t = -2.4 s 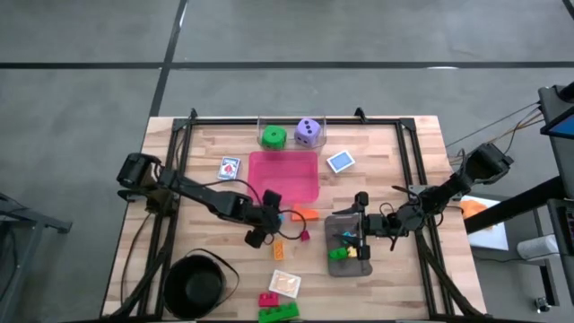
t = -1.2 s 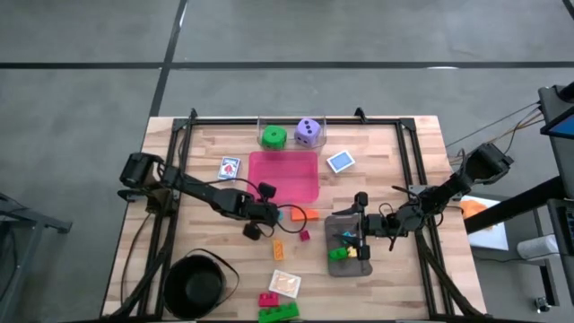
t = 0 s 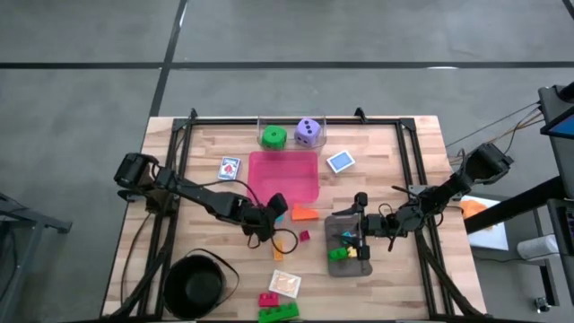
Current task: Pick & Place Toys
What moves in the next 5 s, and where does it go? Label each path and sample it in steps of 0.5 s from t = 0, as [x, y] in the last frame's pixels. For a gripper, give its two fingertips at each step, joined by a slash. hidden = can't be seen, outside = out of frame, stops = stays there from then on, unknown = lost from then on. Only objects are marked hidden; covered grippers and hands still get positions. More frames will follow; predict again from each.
small blue block: [278, 216] hidden hidden hidden hidden hidden [278, 212] [280, 210] [290, 212] [307, 223] [317, 231]
robot's left gripper: [283, 211]/[274, 217] [284, 215]/[276, 219] [283, 213]/[276, 218] [283, 212]/[277, 217] [281, 210]/[274, 216] [279, 208]/[273, 213] [277, 210]/[274, 214] [278, 212]/[278, 212] [289, 216]/[289, 216] [306, 230]/[306, 230] [319, 236]/[319, 236]

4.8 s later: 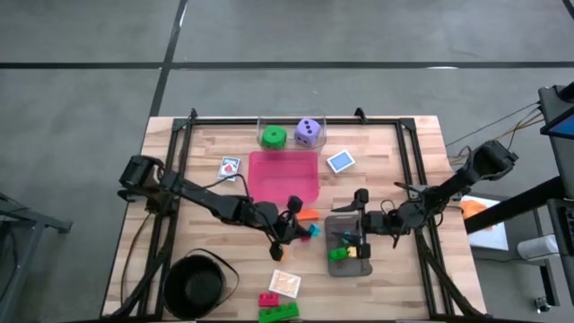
small blue block: [314, 230] [322, 234] [330, 239] stops
robot's left gripper: [311, 235]/[311, 235] [331, 240]/[331, 240] [332, 242]/[330, 246] [333, 235]/[327, 247] [300, 210]/[298, 224] [262, 193]/[263, 206] [251, 183]/[254, 195] stops
robot's right gripper: [332, 232]/[332, 211] [332, 231]/[332, 210] [332, 233]/[332, 212] [332, 234]/[332, 213] [329, 235]/[329, 215] [304, 233]/[305, 213] [301, 238]/[299, 219] [303, 231]/[303, 214] [305, 223]/[304, 206] [306, 224]/[305, 208] [306, 221]/[306, 212]

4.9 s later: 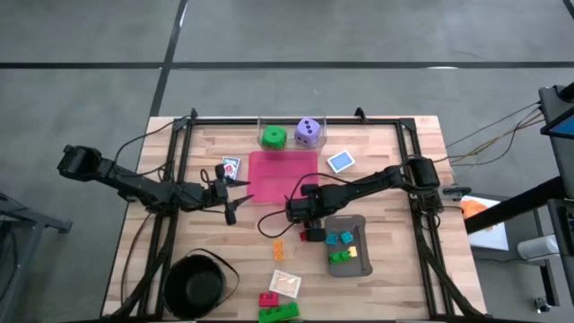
large orange block: hidden hidden [274, 240] [270, 245] [288, 237] [325, 228] [338, 228] [338, 230] hidden hidden hidden
robot's right gripper: [306, 221]/[305, 213] [303, 220]/[302, 212] [279, 243]/[277, 234] [275, 250]/[272, 241] [294, 243]/[292, 233] [331, 235]/[331, 226] [346, 234]/[347, 226] [343, 242]/[345, 229] [338, 242]/[340, 224] [319, 240]/[321, 223] [311, 242]/[313, 225]

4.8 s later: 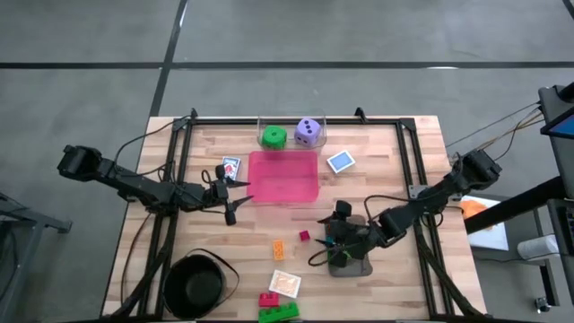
small red block: [304, 235] [304, 235] [304, 235] hidden hidden hidden hidden hidden [271, 256] [269, 249] [289, 239]
robot's right gripper: [315, 239]/[318, 223] [305, 245]/[306, 229] [305, 253]/[302, 229] [306, 249]/[301, 227] [307, 249]/[301, 228] [307, 247]/[302, 230] [306, 244]/[304, 237] [298, 248]/[295, 241] [270, 265]/[266, 257] [267, 258]/[263, 251] [287, 241]/[285, 233]

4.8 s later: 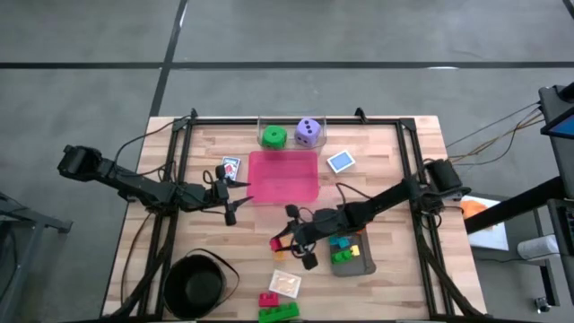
small red block: [275, 244] [310, 231] [333, 229] [338, 232] [339, 238] [340, 244] stops
robot's left gripper: [251, 185]/[253, 197] [251, 185]/[253, 197] [251, 185]/[253, 197] [251, 185]/[253, 197] [251, 185]/[253, 197] [251, 185]/[253, 197] [251, 185]/[254, 197] [251, 185]/[254, 197] [251, 185]/[254, 197] [251, 185]/[254, 197] [263, 198]/[264, 210]
robot's right gripper: [275, 249]/[273, 241] [309, 234]/[309, 226] [335, 236]/[335, 228] [339, 240]/[340, 233] [338, 245]/[341, 231] [336, 243]/[339, 226] [318, 243]/[320, 223] [330, 231]/[329, 211] [342, 185]/[351, 170] [332, 199]/[334, 181] [328, 206]/[329, 188]

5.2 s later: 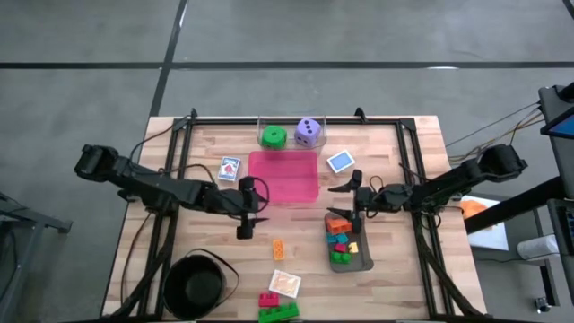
light orange studded brick: [278, 249] [278, 249] [277, 250] [276, 251] [276, 251] [278, 253] [278, 254] [279, 253] [279, 253] [302, 248] [325, 243]
robot's left gripper: [268, 202]/[268, 218] [277, 211]/[275, 233] [280, 232]/[275, 255] [281, 238]/[276, 260] [281, 238]/[277, 260] [281, 241]/[276, 263] [282, 241]/[277, 263] [282, 242]/[278, 259] [286, 239]/[282, 256] [311, 234]/[308, 253] [330, 232]/[327, 251]

